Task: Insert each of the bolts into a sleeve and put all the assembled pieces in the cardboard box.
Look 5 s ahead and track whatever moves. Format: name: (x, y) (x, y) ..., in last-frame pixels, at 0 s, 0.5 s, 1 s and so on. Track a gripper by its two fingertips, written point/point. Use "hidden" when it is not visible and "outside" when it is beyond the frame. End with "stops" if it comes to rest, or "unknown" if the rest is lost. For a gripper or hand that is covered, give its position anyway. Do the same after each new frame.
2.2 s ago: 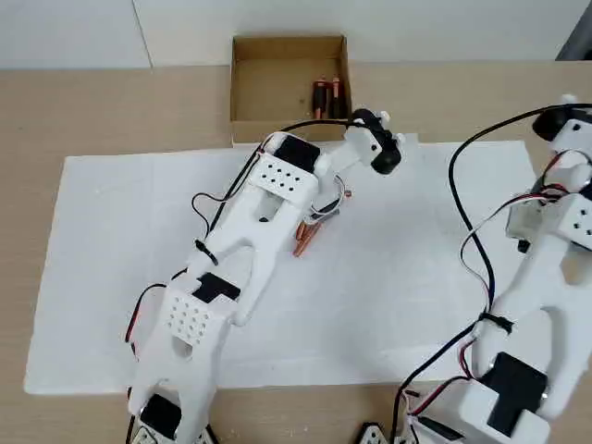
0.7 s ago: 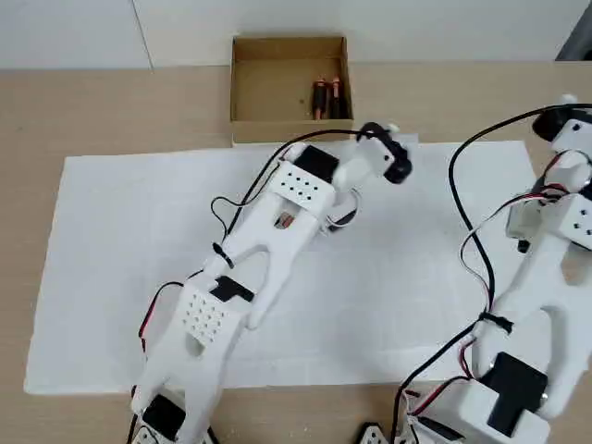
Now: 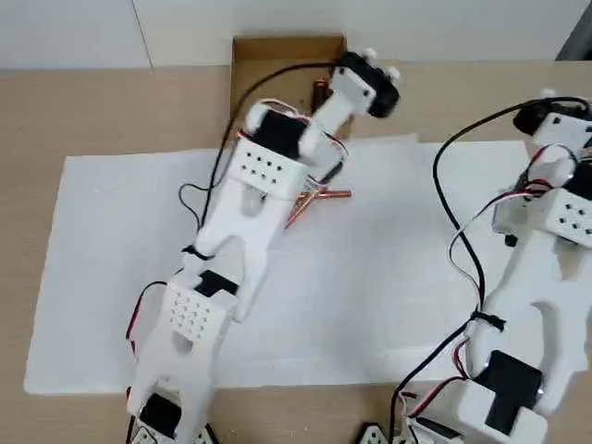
copper bolt: hidden (220, 193) (197, 241) (193, 251) (194, 251) (191, 246) (176, 229) (167, 235) (170, 229) (180, 221) (191, 212)
black sleeve: (512, 237) (485, 225) (423, 221) (409, 220) (408, 220) (408, 220) hidden (386, 212) (376, 228) (350, 222) (325, 216)
left gripper: (292, 179)/(304, 185) (216, 182)/(229, 188) (195, 224)/(208, 228) (191, 233)/(204, 237) (192, 236)/(205, 240) (189, 231)/(202, 235) (172, 214)/(185, 217) (162, 218)/(175, 219) (162, 209)/(177, 209) (172, 198)/(187, 197) (181, 187)/(198, 185)
right gripper: (502, 228)/(523, 235) (475, 219)/(496, 223) (412, 218)/(433, 218) (398, 217)/(420, 217) (398, 217)/(419, 217) (396, 216)/(418, 215) (386, 207)/(408, 204) (374, 217)/(397, 211) (363, 232)/(387, 225) (337, 224)/(361, 217) (312, 217)/(335, 209)

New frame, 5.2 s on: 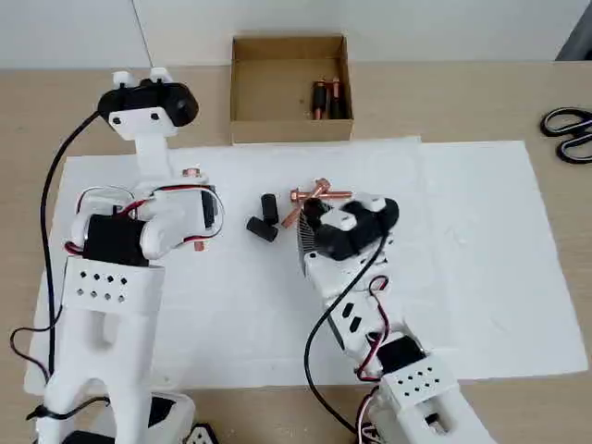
copper bolt: (195, 209) (220, 195) (245, 181) (267, 169) (275, 164) (272, 168) (272, 173) (282, 179) (286, 181) stops
black sleeve: (314, 214) (306, 219) (297, 224) (290, 228) stops
left gripper: (185, 182)/(202, 180) (210, 171)/(227, 169) (236, 159)/(253, 158) (258, 149)/(276, 148) (266, 146)/(284, 145) (264, 152)/(281, 150) (264, 159)/(281, 155) (274, 168)/(291, 165) (278, 170)/(296, 166) stops
right gripper: (302, 214)/(325, 205) (293, 220)/(315, 209) (285, 227)/(306, 213) (278, 232)/(299, 216) stops

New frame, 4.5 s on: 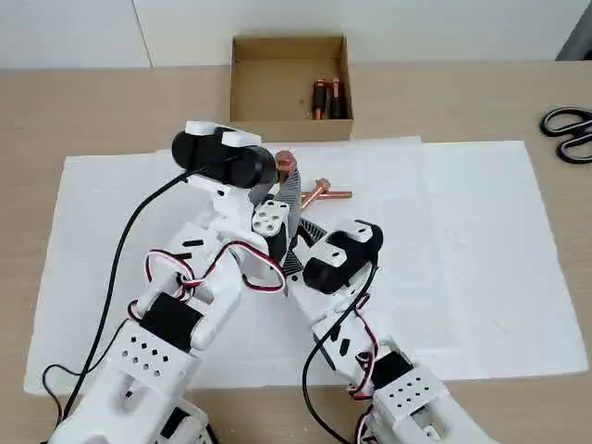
copper bolt: (285, 183) (285, 185) (285, 189) (285, 201) (285, 209) (286, 215) (287, 222) (307, 208) (333, 188) (350, 162) (332, 105)
black sleeve: (290, 228) (290, 228) (290, 228) hidden hidden hidden hidden hidden hidden (351, 167) (333, 108)
left gripper: (277, 172)/(295, 168) (277, 173)/(295, 169) (276, 179)/(294, 175) (276, 190)/(295, 187) (275, 193)/(300, 193) (274, 194)/(305, 198) (273, 194)/(311, 203) (229, 201)/(267, 203) (174, 210)/(211, 203) (132, 217)/(168, 204) (139, 221)/(173, 209)
right gripper: (278, 232)/(298, 216) (278, 232)/(299, 216) (278, 233)/(298, 217) (278, 234)/(298, 218) (279, 234)/(298, 218) (279, 233)/(299, 218) (279, 233)/(300, 218) (298, 215)/(320, 204) (322, 191)/(346, 185) (338, 162)/(363, 159) (320, 107)/(344, 102)

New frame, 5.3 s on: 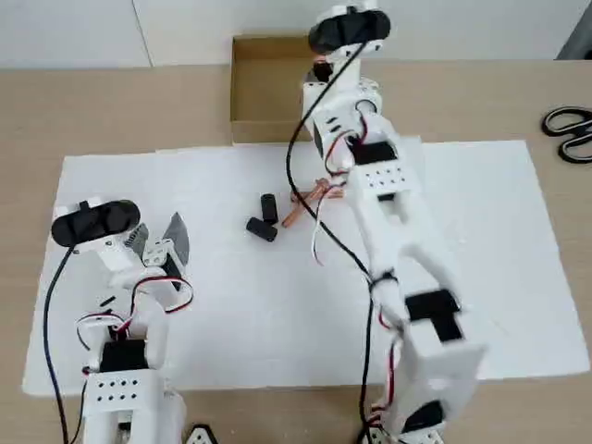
copper bolt: (321, 71) (299, 78) (297, 80) hidden hidden hidden hidden (307, 110) stops
black sleeve: (322, 72) (300, 78) (297, 80) hidden hidden hidden hidden (305, 105) stops
left gripper: (143, 223)/(177, 212) (144, 223)/(178, 212) (144, 223)/(178, 212) (144, 223)/(178, 212) (144, 223)/(178, 212) (141, 224)/(176, 213) (136, 224)/(170, 212) (129, 225)/(163, 212) (111, 229)/(144, 214) (96, 232)/(129, 216) (97, 232)/(129, 215)
right gripper: (310, 74)/(333, 68) (288, 78)/(311, 74) (286, 80)/(308, 76) (289, 82)/(319, 76) (296, 83)/(328, 77) (281, 125)/(313, 117) (251, 189)/(279, 175) (228, 239)/(254, 222) (237, 238)/(263, 221) (245, 238)/(270, 221) (249, 240)/(271, 225)

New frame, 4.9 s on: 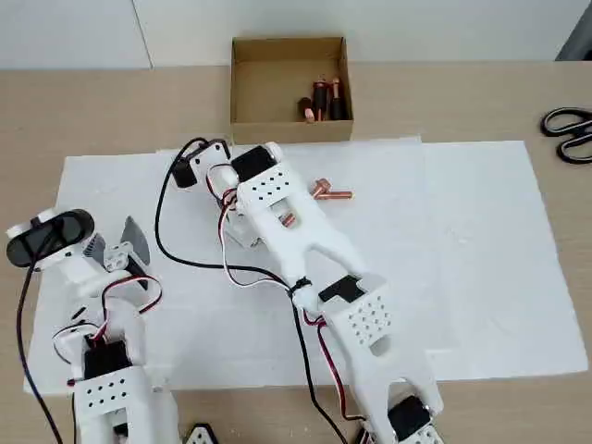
black sleeve: hidden hidden (259, 243) hidden hidden (406, 176) (418, 176) (429, 177) (440, 178) (447, 179) (447, 179)
left gripper: (96, 232)/(129, 216) (99, 230)/(131, 215) (102, 230)/(134, 214) (132, 224)/(165, 214) (160, 192)/(197, 188) (235, 174)/(269, 178) (271, 167)/(299, 176) (278, 179)/(304, 189) (285, 191)/(309, 202) (292, 198)/(313, 208) (296, 195)/(316, 205)
right gripper: (249, 240)/(272, 224) (250, 242)/(269, 228) (248, 244)/(266, 233) (278, 189)/(298, 179) (348, 171)/(370, 167) (395, 173)/(417, 173) (407, 173)/(430, 174) (418, 174)/(440, 175) (429, 174)/(451, 177) (436, 175)/(458, 178) (436, 175)/(458, 178)

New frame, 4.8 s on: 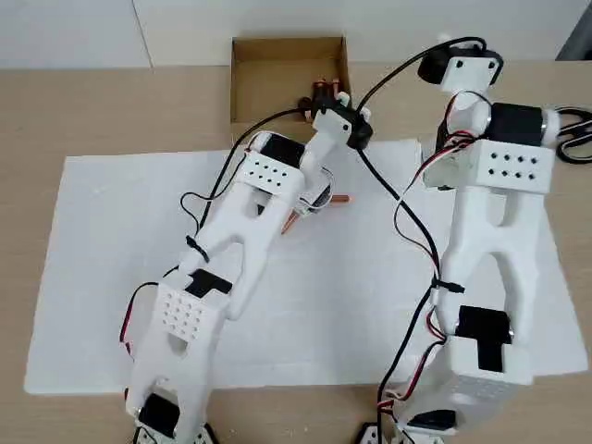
copper bolt: (302, 208) (303, 206) (303, 204) (303, 204) (303, 204) (303, 204) (301, 201) (301, 194) hidden (220, 196) (204, 216)
left gripper: (295, 197)/(315, 207) (296, 192)/(317, 203) (297, 190)/(318, 201) (297, 191)/(317, 202) (297, 192)/(315, 203) (298, 195)/(314, 205) (298, 193)/(311, 202) (300, 186)/(311, 193) (289, 174)/(301, 181) (231, 179)/(244, 184) (201, 200)/(214, 204)

